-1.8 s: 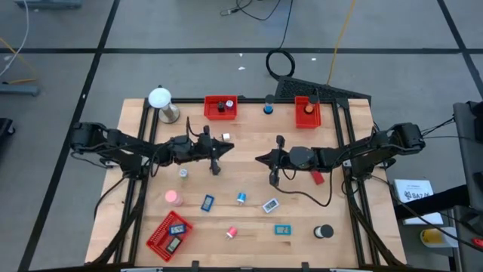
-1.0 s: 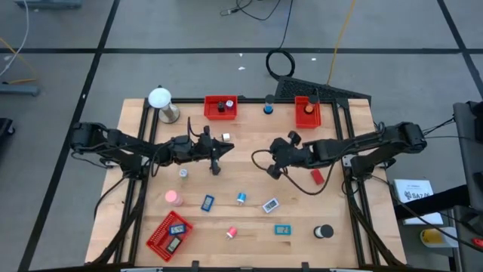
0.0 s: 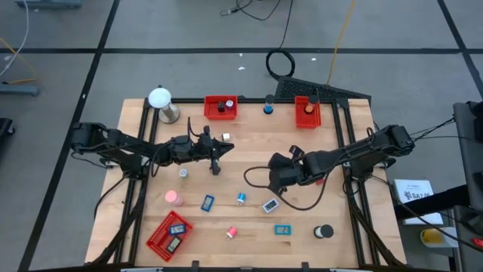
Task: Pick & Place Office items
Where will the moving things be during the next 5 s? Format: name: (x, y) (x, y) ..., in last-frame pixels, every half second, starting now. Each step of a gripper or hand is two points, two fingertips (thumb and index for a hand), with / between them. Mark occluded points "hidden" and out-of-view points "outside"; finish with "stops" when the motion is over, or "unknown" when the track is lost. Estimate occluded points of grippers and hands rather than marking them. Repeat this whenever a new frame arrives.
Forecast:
robot's left gripper: (234, 145)/(235, 146) (234, 145)/(235, 146) (234, 145)/(235, 146) (234, 145)/(235, 146) (234, 145)/(235, 146) (227, 142)/(227, 142) (215, 136)/(218, 145) (220, 136)/(223, 144) (221, 141)/(221, 141) (201, 142)/(201, 143) (190, 151)/(190, 152)
robot's right gripper: (276, 169)/(277, 166) (290, 177)/(296, 168) (278, 192)/(279, 180) (276, 201)/(273, 189) (261, 195)/(258, 183) (262, 177)/(261, 169) (257, 156)/(257, 155) stops

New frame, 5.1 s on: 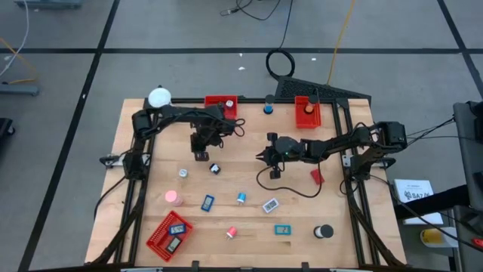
small white and grey bottle: hidden hidden hidden (209, 144) (211, 142) (214, 141) (216, 140) hidden (244, 144) stops
robot's left gripper: (190, 151)/(190, 152) (191, 147)/(192, 153) (199, 143)/(199, 150) (201, 144)/(203, 153) (206, 145)/(207, 149) (204, 142)/(204, 143) (212, 136)/(217, 145) (212, 140)/(215, 148) (231, 141)/(233, 147) (245, 144)/(246, 150) (244, 145)/(246, 151)
robot's right gripper: (256, 157)/(256, 157) (256, 157)/(256, 156) (256, 158)/(256, 157) (256, 157)/(256, 157) (255, 157)/(255, 156) (255, 157)/(255, 156) (255, 157)/(255, 156) (255, 158)/(255, 157) (265, 154)/(266, 153) (262, 148)/(265, 145) (250, 147)/(254, 143)

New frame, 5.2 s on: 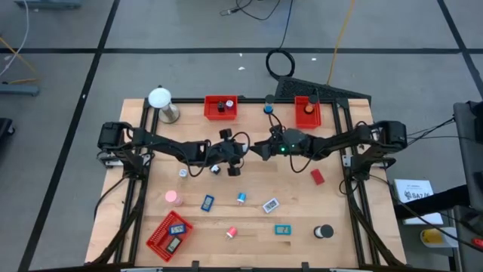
small white and grey bottle: (244, 148) (244, 147) (250, 145) (258, 142) (256, 143) (255, 145) (251, 146) (234, 144) (224, 141) hidden hidden
robot's left gripper: (245, 145)/(246, 151) (245, 144)/(247, 151) (239, 139)/(242, 152) (245, 137)/(248, 150) (251, 140)/(253, 155) (259, 141)/(261, 154) (257, 143)/(259, 151) (238, 143)/(239, 151) (222, 138)/(224, 143) (217, 139)/(220, 144) (218, 141)/(222, 146)
robot's right gripper: (250, 147)/(254, 144) (244, 147)/(247, 145) (250, 144)/(251, 142) (259, 141)/(258, 139) (257, 143)/(256, 140) (258, 144)/(256, 140) (256, 144)/(254, 139) (254, 142)/(254, 134) (264, 137)/(264, 137) (268, 140)/(268, 140) (267, 141)/(267, 141)

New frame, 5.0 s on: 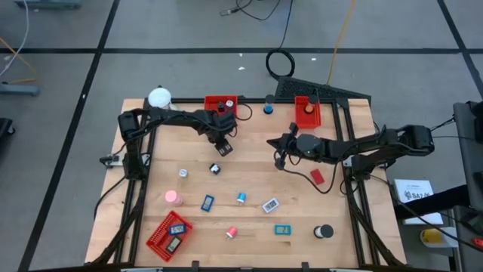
robot's left gripper: (218, 141)/(222, 146) (217, 140)/(222, 148) (215, 136)/(220, 146) (217, 136)/(221, 144) (218, 137)/(221, 144) (218, 138)/(222, 145) (218, 130)/(220, 135) (213, 102)/(216, 107) (211, 104)/(213, 109) (214, 103)/(216, 109) (216, 103)/(217, 109)

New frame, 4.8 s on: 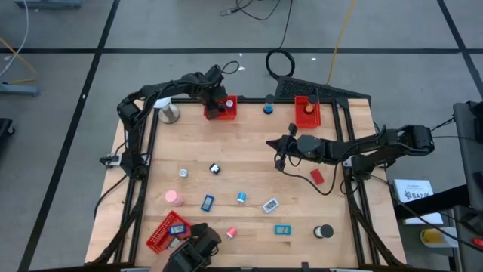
hand on the left: (191, 255)/(186, 240) (193, 255)/(189, 239) (194, 253)/(189, 237) (197, 245)/(190, 236) outside outside outside outside outside outside outside
robot's left gripper: (214, 103)/(215, 108) (217, 104)/(217, 109) (216, 103)/(217, 110) (215, 100)/(216, 107) (220, 98)/(221, 100) (222, 112)/(222, 113) (233, 132)/(233, 133) (238, 145)/(238, 145) (238, 150)/(238, 150) (238, 147)/(238, 147) (237, 141)/(237, 141)
robot's right gripper: (266, 142)/(266, 142) (266, 142)/(266, 142) (266, 142)/(266, 142) (266, 142)/(266, 142) (266, 142)/(266, 142) (265, 139)/(265, 139) (265, 140)/(265, 139) (264, 133)/(264, 133) (264, 132)/(264, 132) (266, 133)/(267, 132) (280, 121)/(287, 117)

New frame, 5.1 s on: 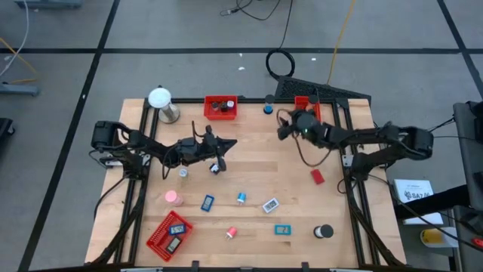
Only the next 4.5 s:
robot's right gripper: (280, 117)/(288, 113) (270, 104)/(281, 97) (267, 100)/(278, 92) (264, 102)/(275, 94) (264, 102)/(271, 96) (273, 94)/(279, 90) (299, 98)/(306, 94) (304, 105)/(311, 101) (308, 111)/(316, 108) (309, 112)/(317, 108)

